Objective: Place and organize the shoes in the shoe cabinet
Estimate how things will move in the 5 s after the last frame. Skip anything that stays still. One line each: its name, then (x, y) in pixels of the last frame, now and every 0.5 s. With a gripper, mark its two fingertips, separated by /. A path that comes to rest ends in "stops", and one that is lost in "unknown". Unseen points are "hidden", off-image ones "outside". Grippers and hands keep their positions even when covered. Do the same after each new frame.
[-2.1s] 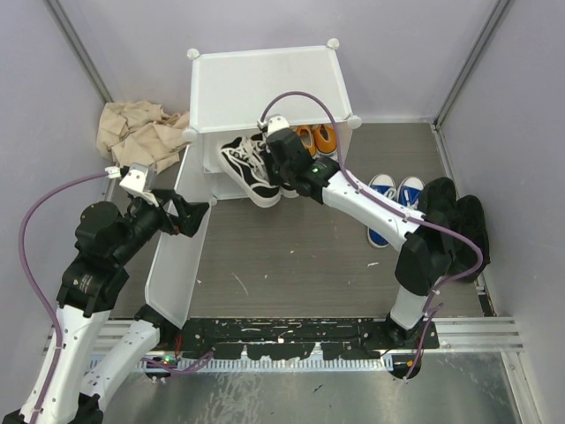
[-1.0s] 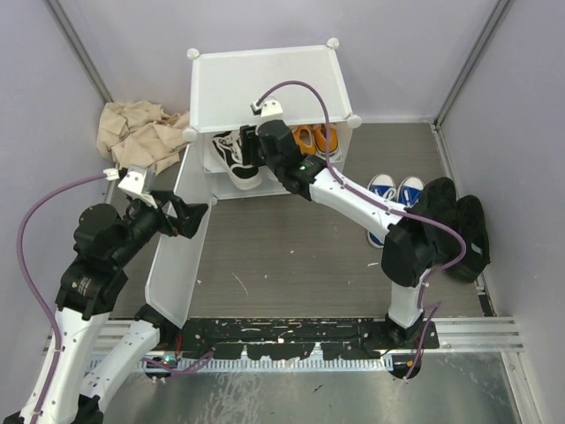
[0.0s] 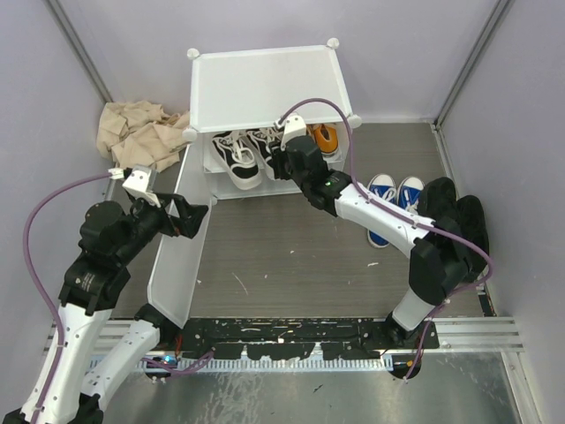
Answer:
black and white sneaker: (235, 157) (235, 157) (235, 157) (235, 157) (235, 157) (231, 154) (229, 145) (231, 136) stops
black and white sneaker: (266, 151) (267, 146) (266, 141) (267, 140) (267, 140) (267, 139) (267, 137) (263, 134) stops
robot's right gripper: (274, 160)/(287, 156) (278, 150)/(280, 149) (272, 144)/(274, 144) (263, 158)/(283, 150) (244, 171)/(261, 158) (243, 162)/(243, 162) (231, 155)/(233, 154) (236, 145)/(239, 145) (234, 150)/(253, 146) (304, 169)/(333, 167) (375, 206)/(401, 216)

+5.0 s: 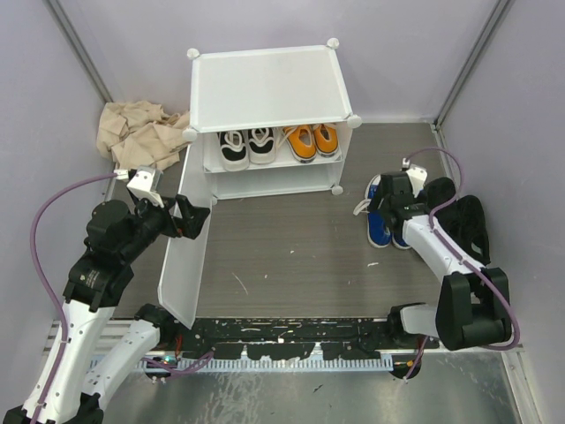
blue sneaker: (380, 211) (380, 211) (380, 211) (358, 222) (304, 253) (264, 254) stops
blue sneaker: (407, 213) (405, 213) (405, 213) (384, 224) (331, 245) (289, 238) stops
all-black shoe: (437, 220) (437, 220) (437, 220) (429, 220) (412, 229) stops
robot's right gripper: (378, 207)/(403, 217) (384, 215)/(409, 225) (384, 217)/(394, 221) (373, 228)/(374, 229) (323, 255)/(324, 255) (277, 248)/(288, 246) (269, 253)/(285, 246) (273, 266)/(289, 257) (274, 267)/(296, 254) (271, 267)/(297, 251) (278, 264)/(289, 257)

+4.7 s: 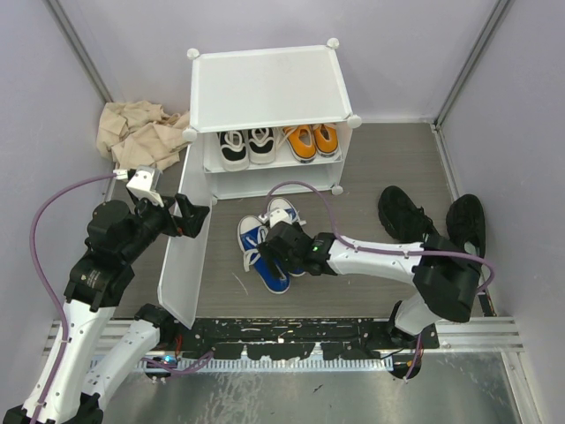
blue sneaker: (262, 254) (263, 254) (270, 244) (247, 211) (237, 188) (234, 187) (234, 187) (234, 187) (234, 187) (233, 184) (229, 174)
blue sneaker: (288, 237) (285, 234) (299, 225) (276, 200) (268, 179) stops
robot's right gripper: (271, 268)/(294, 253) (284, 259)/(285, 259) (289, 252)/(290, 251) (263, 219)/(265, 218) (252, 196)/(254, 195) (239, 193)/(253, 189) (236, 216)/(263, 203) (230, 227)/(250, 215) (235, 211)/(244, 206) (240, 200)/(241, 200) (235, 186)/(237, 186)

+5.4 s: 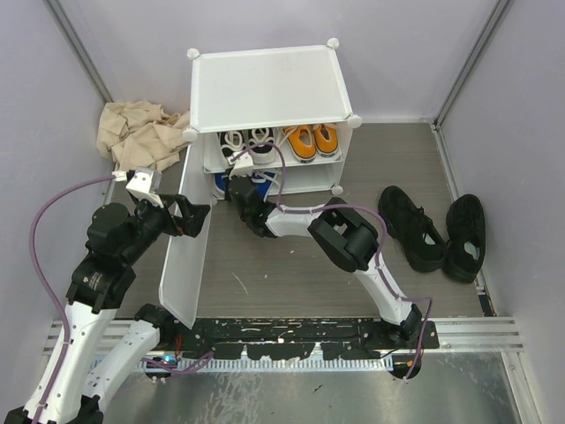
blue sneaker: (263, 178) (262, 178) (263, 178) (263, 178) (263, 178) (263, 176) (258, 166) (252, 162) (248, 161) stops
robot's right gripper: (227, 177)/(229, 176) (222, 176)/(225, 175) (221, 183)/(241, 179) (235, 202)/(258, 195) (245, 201)/(266, 197) (264, 194)/(265, 194) (258, 180)/(260, 180) (249, 172)/(251, 171) (240, 172)/(243, 171) (229, 178)/(252, 171) (300, 189)/(333, 186)

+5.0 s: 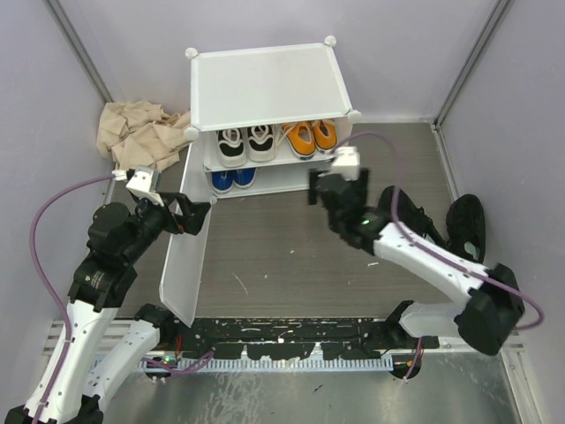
all-black shoe: (411, 229) (410, 229) (409, 229) (380, 237) (333, 251) (320, 245) (308, 238) (300, 234) stops
all-black shoe: (464, 238) (464, 238) (464, 238) (464, 238) (464, 238) (464, 238) (464, 238) (464, 238) (464, 238) (450, 236) (398, 232)
robot's right gripper: (317, 185)/(351, 185) (401, 213)/(432, 226) (395, 225)/(421, 240) (388, 233)/(389, 234) (325, 253)/(327, 253) (284, 233)/(310, 234) (357, 218)/(391, 226) (440, 215)/(468, 235) (444, 226)/(470, 246) (436, 238)/(437, 239) (360, 234)/(363, 235)

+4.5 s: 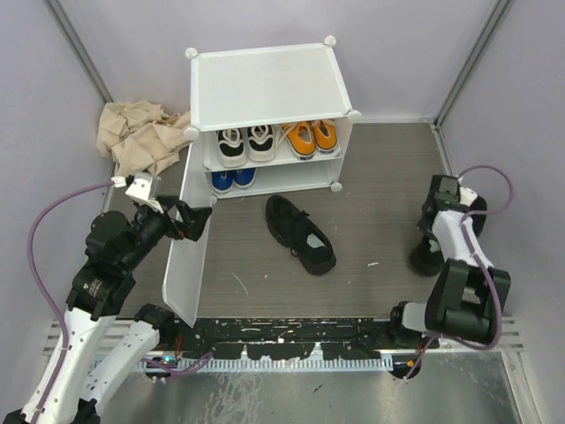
all-black shoe: (300, 234) (300, 234) (300, 234) (300, 234) (298, 234) (298, 221) (285, 199) stops
all-black shoe: (448, 236) (394, 232) (372, 231) stops
robot's right gripper: (430, 235)/(431, 236) (358, 236)/(363, 237) (338, 226)/(361, 229) (317, 244)/(338, 240) (311, 245)/(323, 242) (314, 234)/(315, 234) (295, 210)/(302, 211) (289, 213)/(316, 214) (283, 233)/(309, 226) (278, 227)/(298, 221) (297, 219)/(300, 218)

